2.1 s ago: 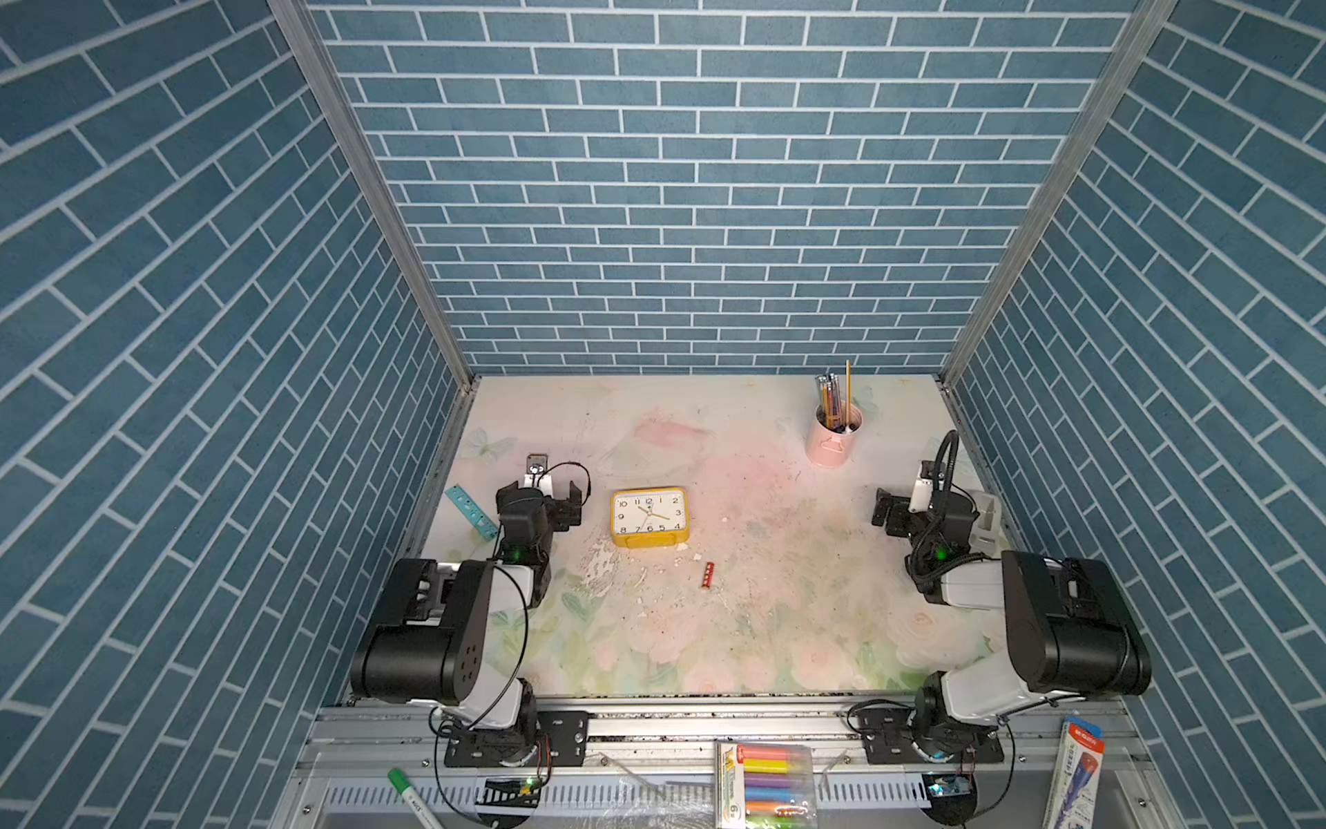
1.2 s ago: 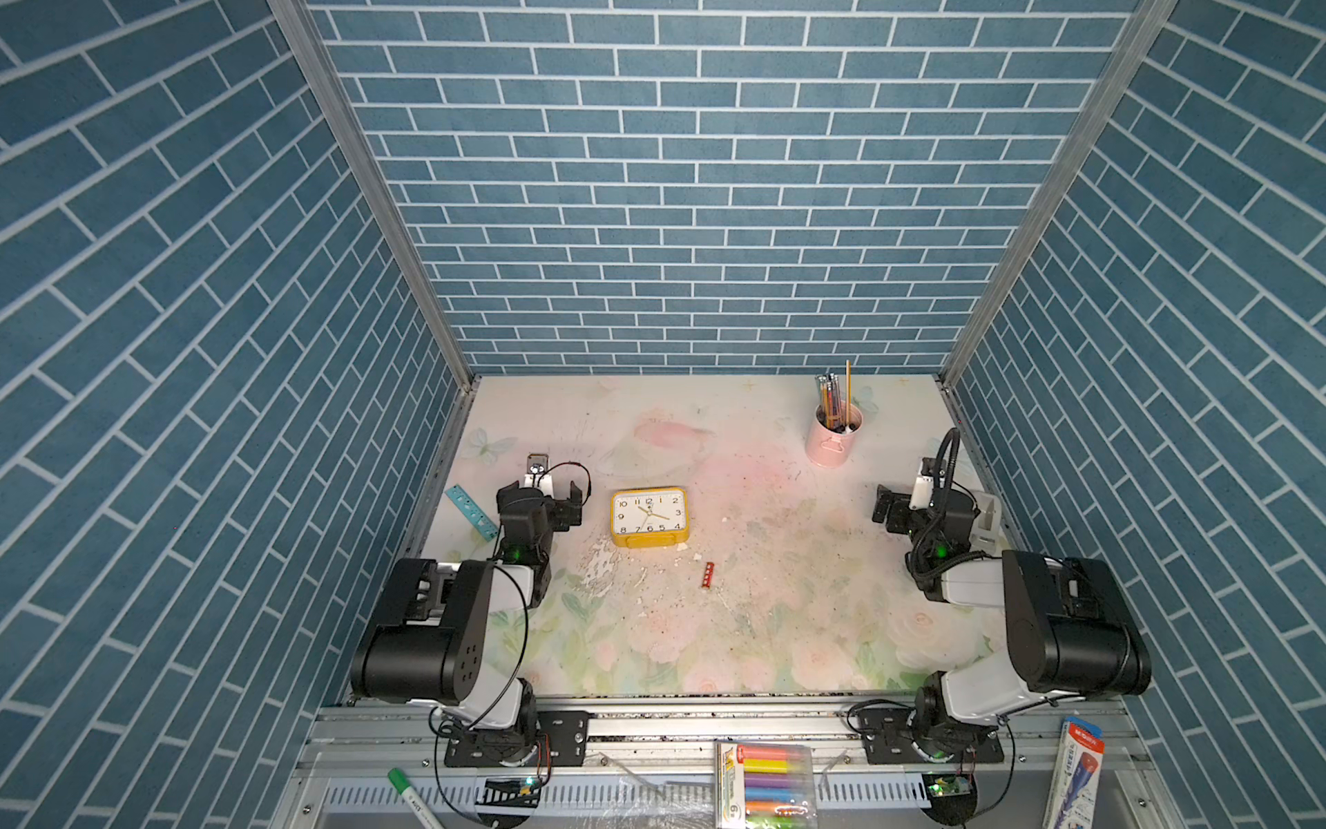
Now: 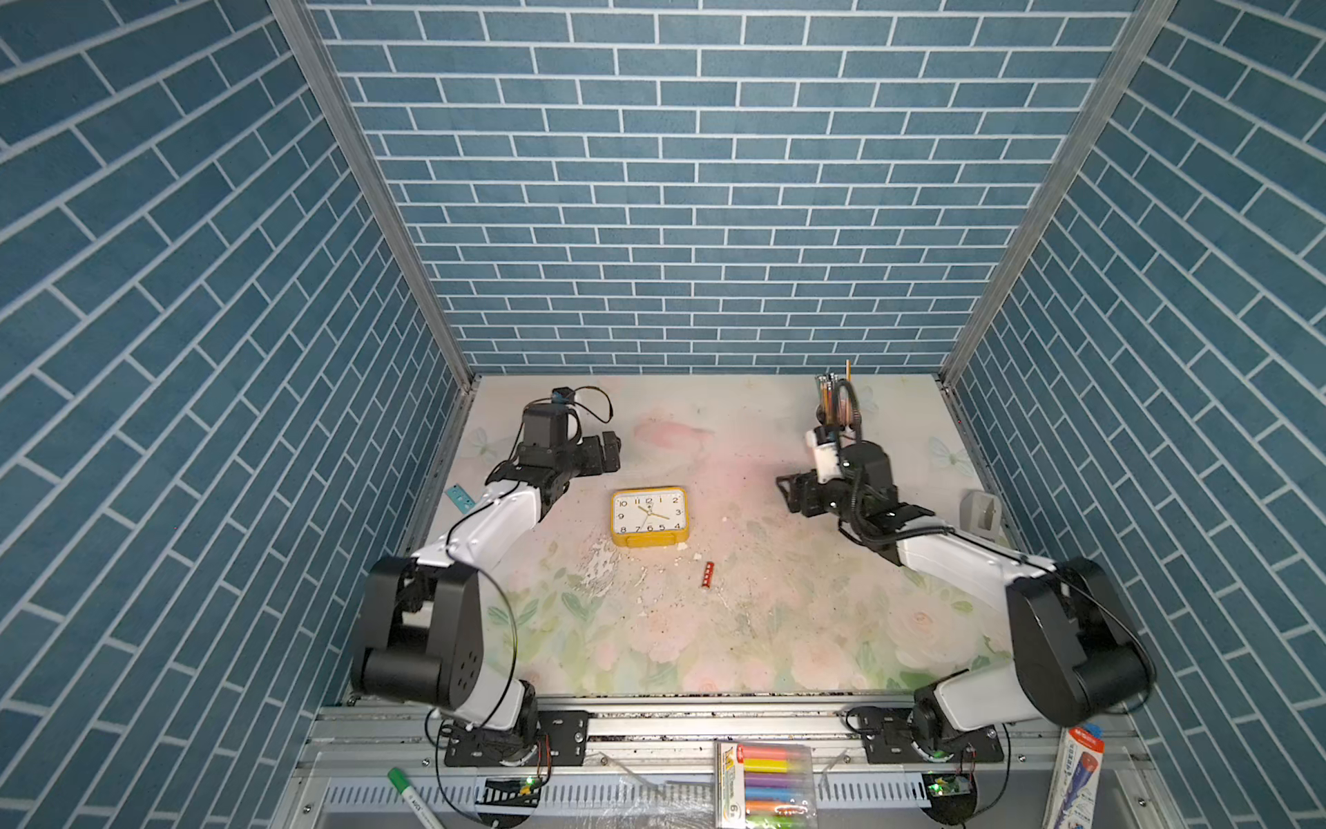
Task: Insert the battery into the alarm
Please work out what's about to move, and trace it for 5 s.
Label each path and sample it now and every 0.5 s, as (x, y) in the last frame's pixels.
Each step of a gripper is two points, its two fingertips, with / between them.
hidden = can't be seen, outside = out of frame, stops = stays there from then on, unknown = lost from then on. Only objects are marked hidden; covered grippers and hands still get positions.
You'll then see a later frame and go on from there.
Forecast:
yellow alarm clock: (649, 516) (646, 518) (640, 518) (644, 520) (652, 512) (660, 504) (667, 495) (676, 497) (691, 502) stops
robot's left gripper: (572, 447)/(617, 443) (602, 481)/(642, 473) (603, 504)/(642, 491) (611, 503)/(650, 490) (630, 524)/(669, 510) (630, 446)/(673, 443) (641, 472)/(679, 470) (645, 496)/(681, 490) (665, 513)/(697, 504) (649, 494)/(669, 491) (650, 518)/(660, 517)
robot's right gripper: (780, 480)/(812, 474) (689, 525)/(717, 510) (686, 537)/(712, 514) (669, 543)/(697, 511) (700, 519)/(734, 495) (712, 522)/(744, 496) (697, 525)/(728, 498) (707, 506)/(743, 486) (728, 493)/(763, 482) (740, 503)/(761, 499) (727, 522)/(731, 521)

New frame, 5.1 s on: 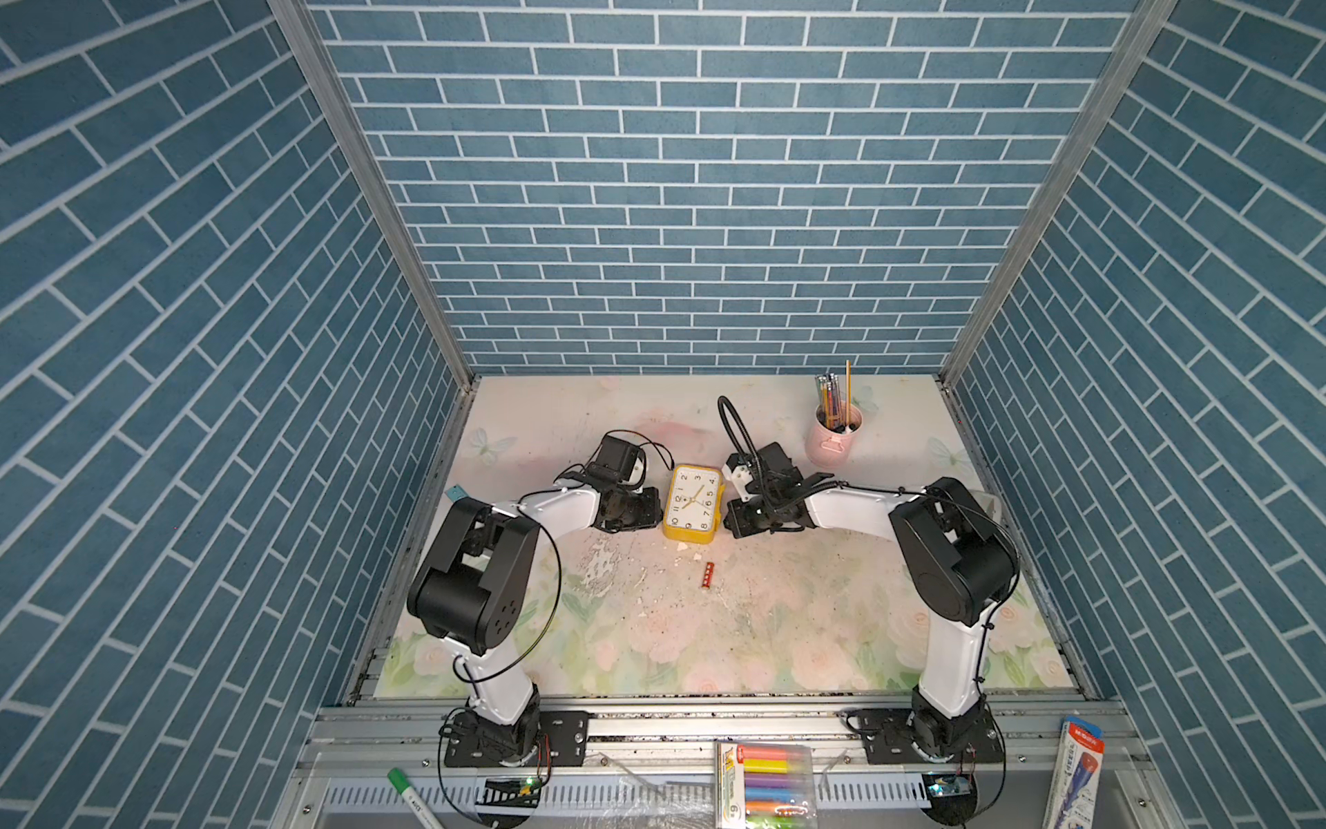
robot's left gripper: (653, 518)/(663, 517) (663, 525)/(672, 524) (669, 524)/(678, 522) (675, 523)/(683, 522) (676, 523)/(684, 522) (677, 521)/(684, 520) (689, 529)/(695, 528) (677, 535)/(689, 533) (646, 498)/(666, 494) (624, 492)/(646, 487) (623, 494)/(645, 488)
robot's right gripper: (726, 524)/(729, 523) (729, 526)/(730, 526) (732, 515)/(733, 515) (733, 504)/(734, 504) (732, 502)/(733, 502) (726, 493)/(727, 493) (702, 492)/(702, 492) (703, 488)/(708, 487) (692, 482)/(727, 473) (687, 497)/(717, 489) (700, 498)/(716, 491)

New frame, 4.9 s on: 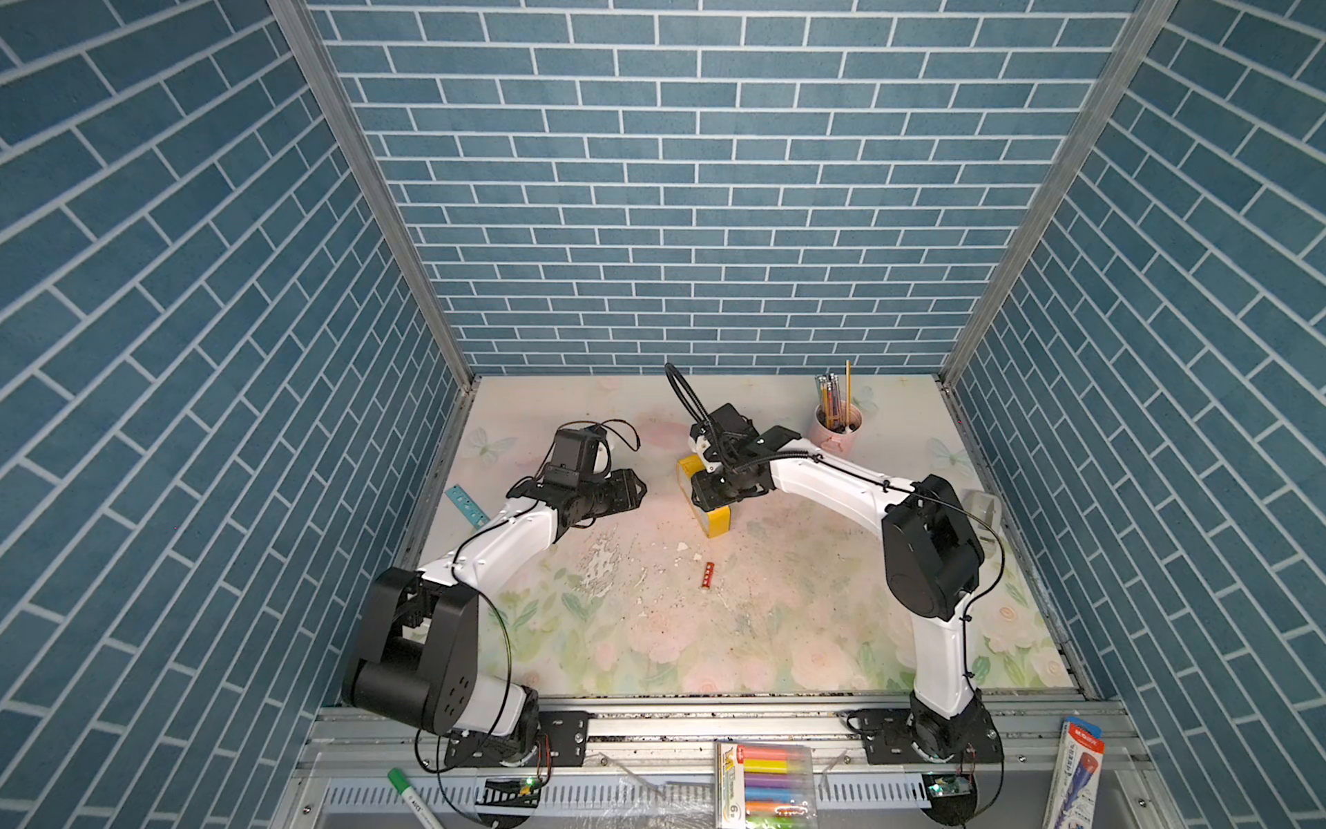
yellow alarm clock: (704, 495) (729, 483) (721, 487) (706, 495) (703, 498) (702, 499) (706, 499) (713, 501) (722, 504) stops
black battery cover: hidden hidden hidden (704, 494) (702, 498) (702, 499) (707, 499) (720, 499) (734, 499) stops
robot's left gripper: (623, 494)/(645, 489) (618, 487)/(639, 479) (623, 484)/(642, 475) (620, 501)/(639, 491) (621, 488)/(643, 479) (662, 446)/(689, 440) (684, 460)/(708, 456) (687, 480)/(708, 476) (699, 507)/(721, 505) (703, 511)/(726, 508) (697, 484)/(719, 480)
robot's right gripper: (696, 499)/(715, 492) (721, 494)/(737, 482) (718, 506)/(727, 489) (707, 523)/(715, 497) (708, 531)/(728, 491) (729, 524)/(762, 491) (720, 533)/(755, 502) (738, 520)/(776, 497) (758, 512)/(796, 494) (767, 502)/(796, 491) (741, 486)/(764, 483)

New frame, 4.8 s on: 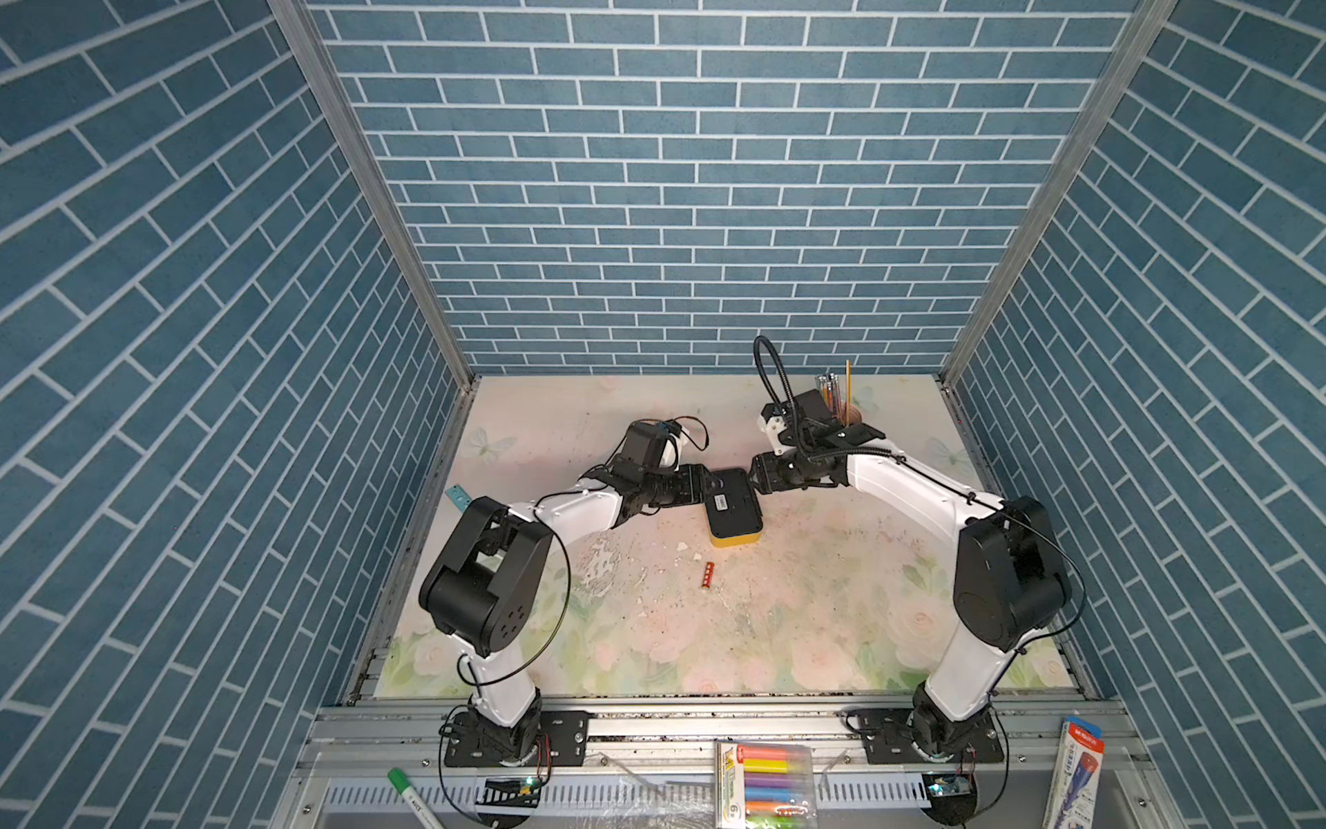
robot's right gripper: (749, 481)/(774, 476) (731, 498)/(752, 495) (726, 498)/(748, 497) (720, 498)/(745, 496) (722, 490)/(742, 496) (717, 482)/(730, 489) (718, 491)/(730, 496) (731, 481)/(745, 483) (730, 497)/(741, 496) (730, 496)/(733, 496) (727, 495)/(727, 495)

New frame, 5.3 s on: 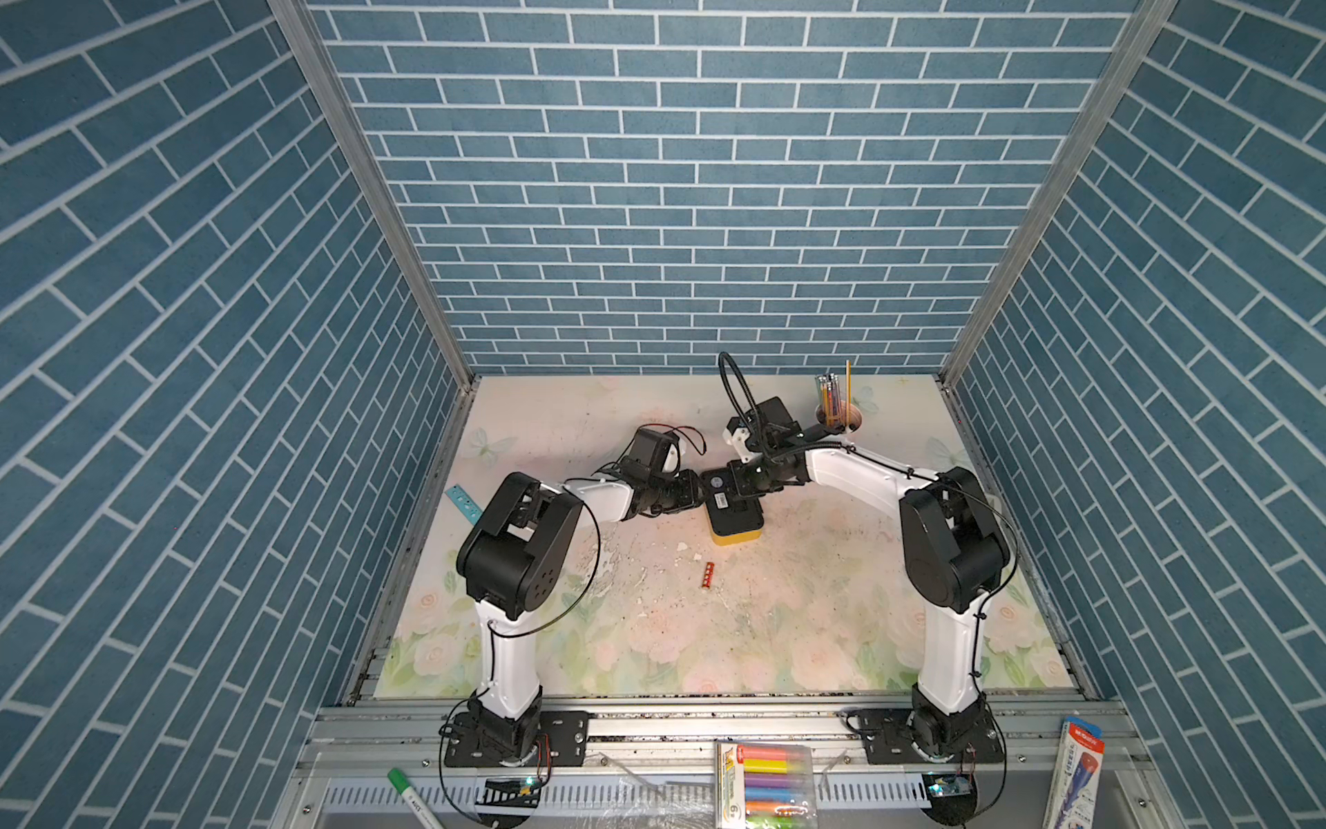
red battery: (706, 574) (706, 574) (706, 574) (706, 574) (706, 574) (706, 574) (706, 574) (706, 574) (705, 574) (698, 566) (719, 531)
black battery cover: (740, 493) (762, 499) (782, 515) (783, 522) (783, 522) (783, 522) hidden hidden hidden hidden hidden
robot's left gripper: (697, 497)/(710, 494) (698, 497)/(710, 494) (700, 492)/(713, 489) (697, 487)/(714, 484) (658, 468)/(676, 462) (627, 479)/(644, 469) (620, 483)/(637, 473) (618, 484)/(635, 474) (617, 485)/(633, 475) (617, 486)/(634, 476) (638, 487)/(657, 480)
robot's right gripper: (726, 492)/(727, 491) (745, 486)/(746, 486) (777, 514)/(777, 514) (775, 510)/(790, 511) (764, 512)/(777, 501) (716, 554)/(713, 538) (712, 583)/(705, 566) (710, 592)/(703, 575) (709, 587)/(704, 575) (699, 574)/(699, 569) (716, 494)/(719, 491)

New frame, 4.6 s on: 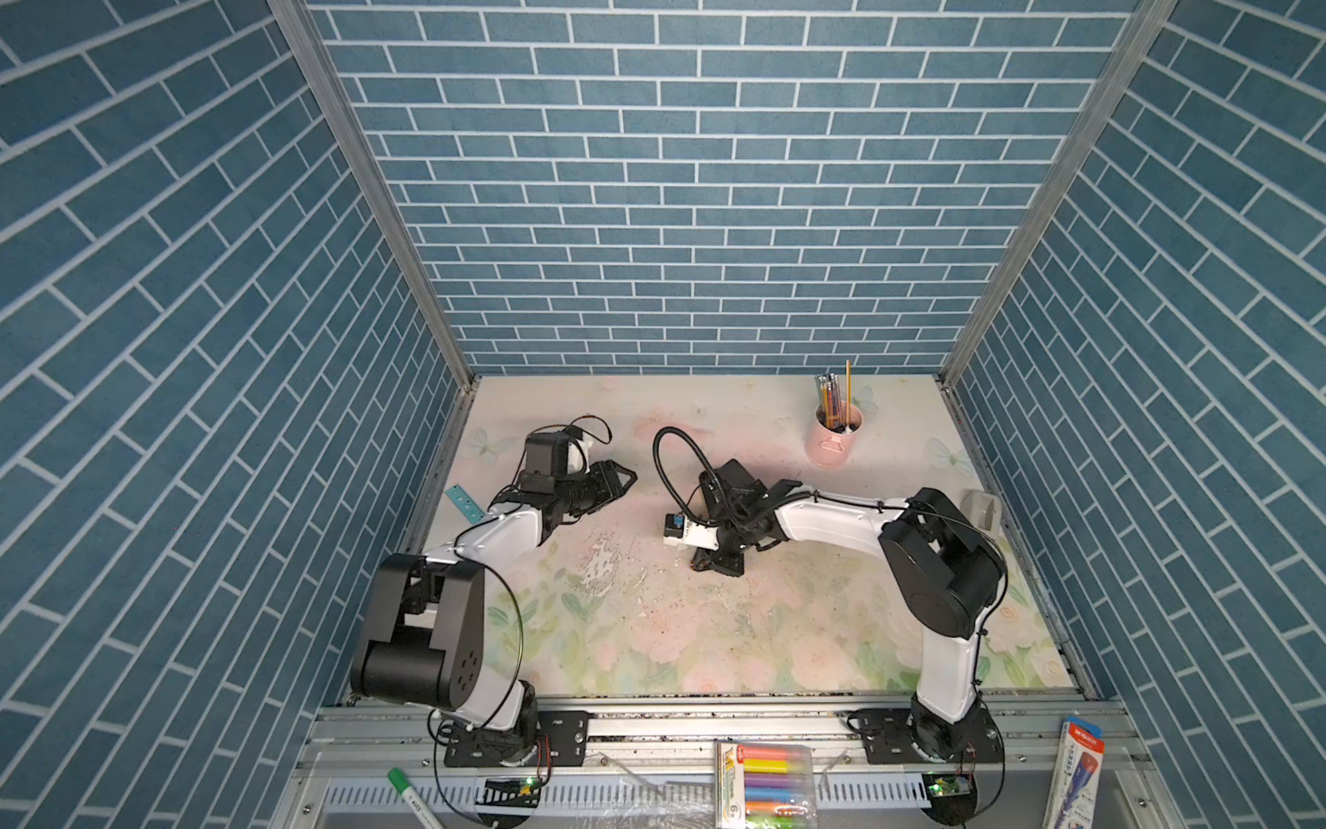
red battery: (696, 564) (725, 522) (749, 489) (747, 493) stops
robot's left gripper: (619, 486)/(636, 476) (646, 485)/(665, 479) (686, 496)/(705, 492) (695, 501)/(713, 496) stops
robot's right gripper: (697, 567)/(697, 562) (728, 481)/(731, 478) (747, 474)/(751, 473) (737, 478)/(741, 478) (737, 482)/(742, 481) (736, 489)/(741, 489) (735, 495)/(743, 493) (731, 480)/(749, 476) (748, 474)/(759, 472) (740, 490)/(747, 489) (739, 492)/(745, 492)

